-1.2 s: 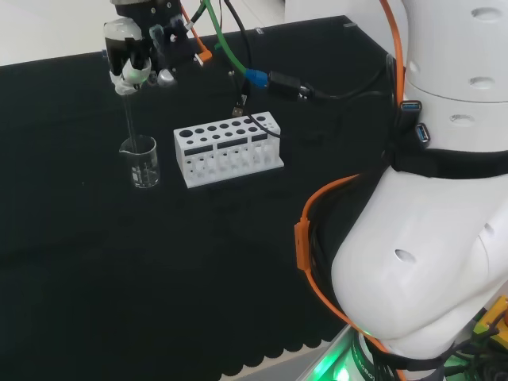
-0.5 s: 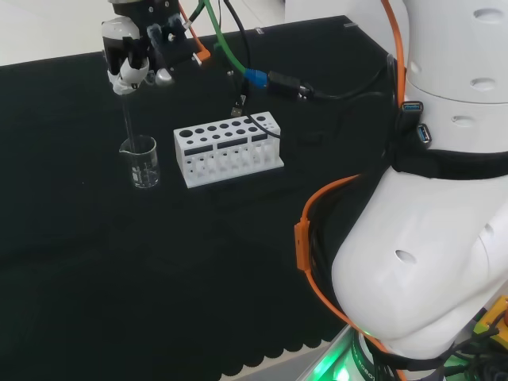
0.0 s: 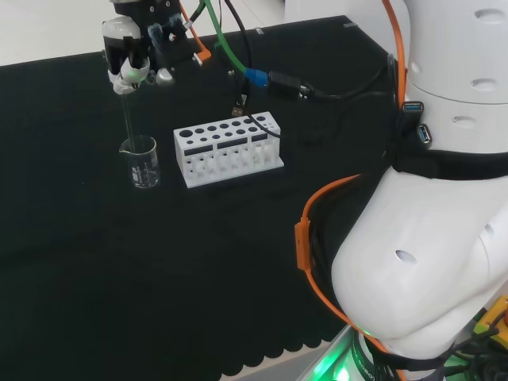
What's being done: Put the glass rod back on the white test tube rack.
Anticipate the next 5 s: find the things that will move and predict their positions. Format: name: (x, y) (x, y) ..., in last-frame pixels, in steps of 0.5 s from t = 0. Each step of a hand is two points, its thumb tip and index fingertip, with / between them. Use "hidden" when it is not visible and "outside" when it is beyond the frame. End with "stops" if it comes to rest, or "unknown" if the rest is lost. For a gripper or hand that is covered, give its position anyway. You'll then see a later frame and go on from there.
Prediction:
glass rod: (129, 126) (129, 118) (128, 110) (135, 94) (168, 71) (201, 55) (225, 56) (232, 61) (229, 70) (225, 76) (225, 77)
five-fingered robot hand: (129, 80)/(122, 89) (129, 72)/(122, 80) (129, 63)/(122, 72) (138, 46)/(131, 55) (174, 23)/(167, 30) (211, 7)/(204, 14) (236, 8)/(228, 15) (243, 15)/(235, 22) (240, 23)/(233, 30) (234, 29)/(227, 36) (235, 31)/(228, 38)

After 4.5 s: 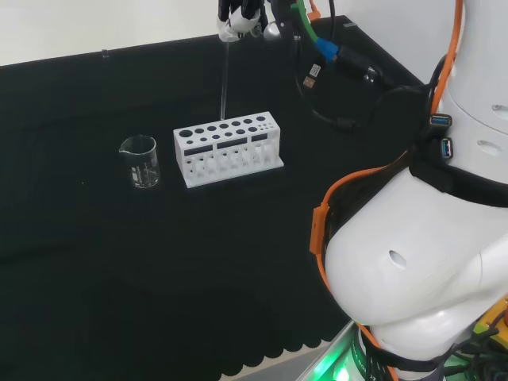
glass rod: (225, 76) (225, 77) (227, 80) (229, 83) (233, 82) (225, 87) (220, 93) (221, 99) (221, 105) (221, 110) (222, 115)
five-fingered robot hand: (234, 29)/(227, 36) (235, 31)/(228, 38) (236, 33)/(229, 40) (237, 36)/(230, 43) (246, 36)/(239, 43) (233, 41)/(226, 48) (225, 46)/(218, 54) (225, 53)/(218, 61) (225, 60)/(219, 68) (225, 64)/(218, 72) (225, 71)/(219, 79)

